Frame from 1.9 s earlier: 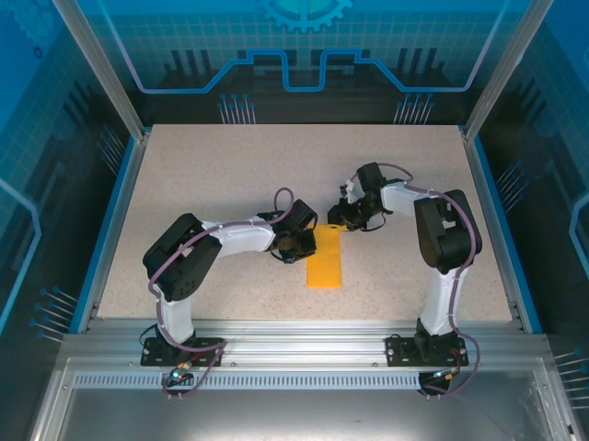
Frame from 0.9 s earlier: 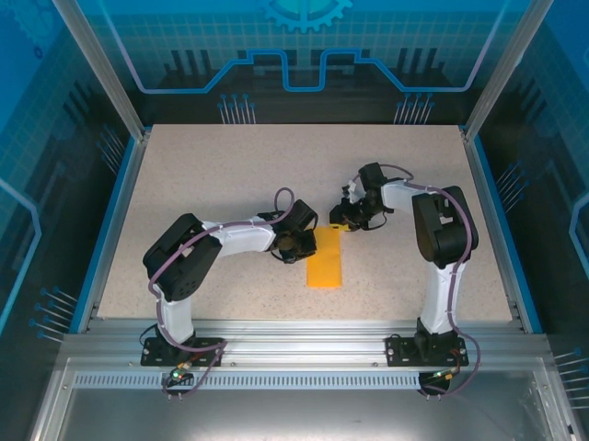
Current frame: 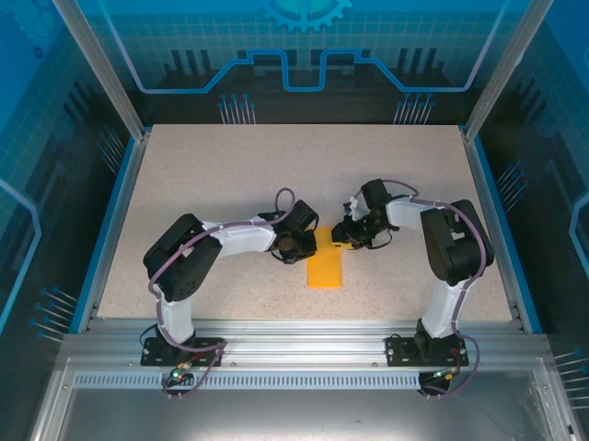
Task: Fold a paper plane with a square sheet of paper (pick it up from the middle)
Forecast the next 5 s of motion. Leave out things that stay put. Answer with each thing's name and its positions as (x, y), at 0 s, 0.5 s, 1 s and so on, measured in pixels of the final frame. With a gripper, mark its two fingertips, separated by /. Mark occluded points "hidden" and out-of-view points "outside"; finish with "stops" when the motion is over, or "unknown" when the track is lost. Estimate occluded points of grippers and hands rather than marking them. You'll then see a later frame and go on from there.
robot's left gripper: (309, 255)/(309, 255) (309, 255)/(309, 255) (308, 258)/(309, 258) (308, 258)/(308, 258) (308, 258)/(308, 258) (308, 258)/(308, 258) (304, 249)/(314, 246) (291, 271)/(303, 266) (297, 276)/(308, 272) (297, 277)/(308, 272) (286, 270)/(297, 265)
robot's right gripper: (331, 243)/(336, 245) (333, 261)/(338, 264) (332, 269)/(338, 271) (332, 276)/(337, 278) (335, 286)/(341, 287) (336, 287)/(341, 288) (344, 266)/(361, 268) (335, 275)/(350, 277) (332, 276)/(344, 277) (330, 277)/(343, 279) (331, 272)/(348, 273)

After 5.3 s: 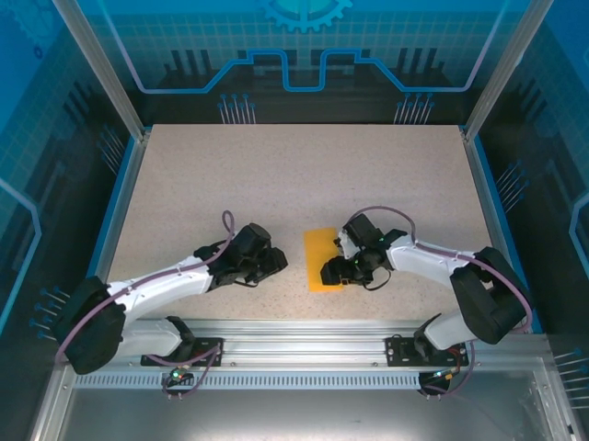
robot's left gripper: (271, 269)/(283, 263) (264, 269)/(277, 262) (263, 269)/(276, 262) (262, 270)/(276, 263) (265, 274)/(279, 267) (262, 272)/(277, 266) (254, 268)/(269, 263) stops
robot's right gripper: (325, 282)/(343, 283) (322, 282)/(341, 282) (325, 282)/(344, 283) (324, 283)/(343, 284) (318, 284)/(337, 283) (309, 251)/(328, 242) (318, 287)/(323, 261) (328, 298)/(328, 273) (326, 292)/(325, 273) (326, 283)/(326, 268) (317, 283)/(318, 268)

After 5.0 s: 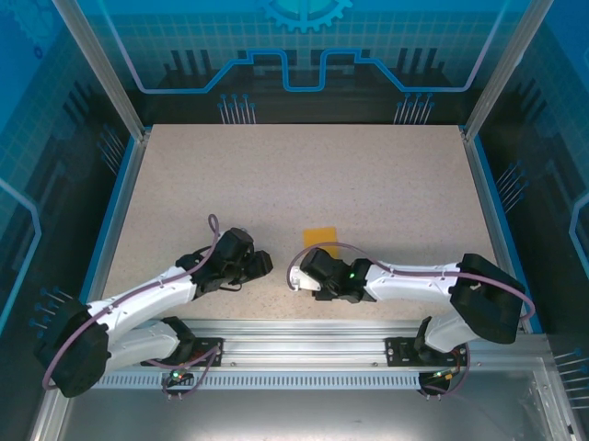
folded orange paper: (323, 258) (323, 258) (324, 257) (327, 248) (329, 241) (320, 240) (319, 250) (330, 264) (326, 237) (298, 201) (292, 247)
robot's left gripper: (253, 269)/(268, 264) (253, 271)/(268, 265) (254, 270)/(269, 264) (252, 270)/(267, 263) (242, 267)/(257, 260) (241, 268)/(257, 261) (243, 268)/(258, 261) (257, 270)/(272, 264) (269, 267)/(282, 263) (228, 250)/(241, 242) (227, 262)/(240, 255)
robot's right gripper: (317, 283)/(318, 268) (315, 287)/(316, 271) (316, 280)/(317, 275) (316, 250)/(316, 250) (329, 214)/(329, 214) (328, 200)/(328, 200) (311, 260)/(311, 260) (326, 275)/(326, 275) (330, 251)/(330, 251) (306, 190)/(306, 190) (286, 243)/(286, 243)

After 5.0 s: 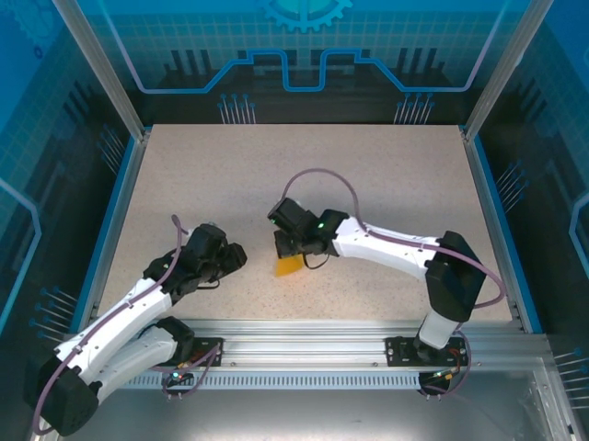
robot's left gripper: (227, 262)/(240, 255) (239, 270)/(248, 265) (266, 276)/(271, 275) (286, 278)/(287, 278) (290, 277)/(291, 277) (292, 275)/(293, 275) (292, 275)/(292, 275) (292, 275)/(292, 275) (291, 275)/(292, 275) (289, 275)/(291, 274) (290, 259)/(298, 256)
robot's right gripper: (286, 242)/(286, 242) (286, 262)/(286, 262) (297, 266)/(297, 266) (293, 263)/(293, 263) (304, 261)/(304, 261) (308, 257)/(308, 257) (313, 254)/(313, 254) stops

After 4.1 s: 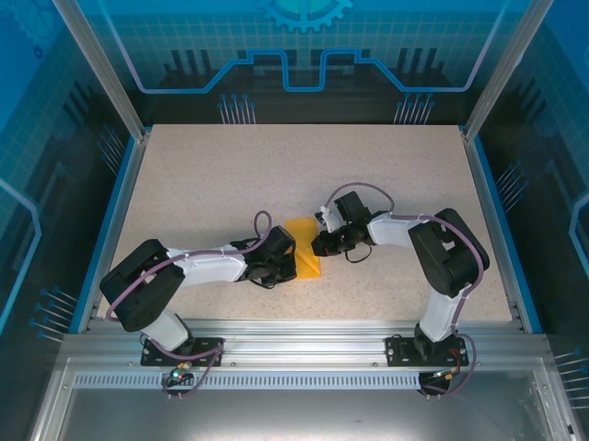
robot's left gripper: (291, 275)/(291, 275) (288, 274)/(293, 272) (290, 253)/(298, 249) (302, 244)/(308, 240) (301, 248)/(307, 244) (300, 249)/(306, 245) (300, 249)/(307, 245) (302, 248)/(302, 248) stops

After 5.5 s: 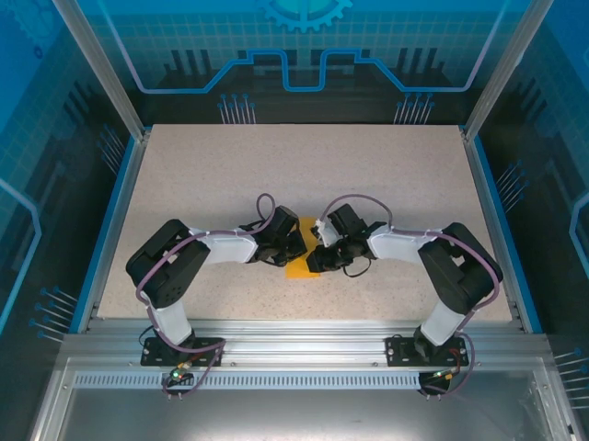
robot's left gripper: (302, 252)/(303, 252) (303, 252)/(303, 251) (303, 252)/(304, 252) (304, 251)/(305, 251) (306, 252)/(306, 252) (306, 252)/(306, 252) (304, 251)/(308, 249) (311, 259)/(315, 256) (314, 263)/(319, 260) (311, 261)/(316, 259) (297, 249)/(302, 246)
robot's right gripper: (308, 269)/(311, 268) (311, 273)/(315, 272) (317, 274)/(321, 274) (321, 276)/(323, 276) (331, 281)/(333, 281) (318, 273)/(319, 273) (322, 275)/(323, 275) stops

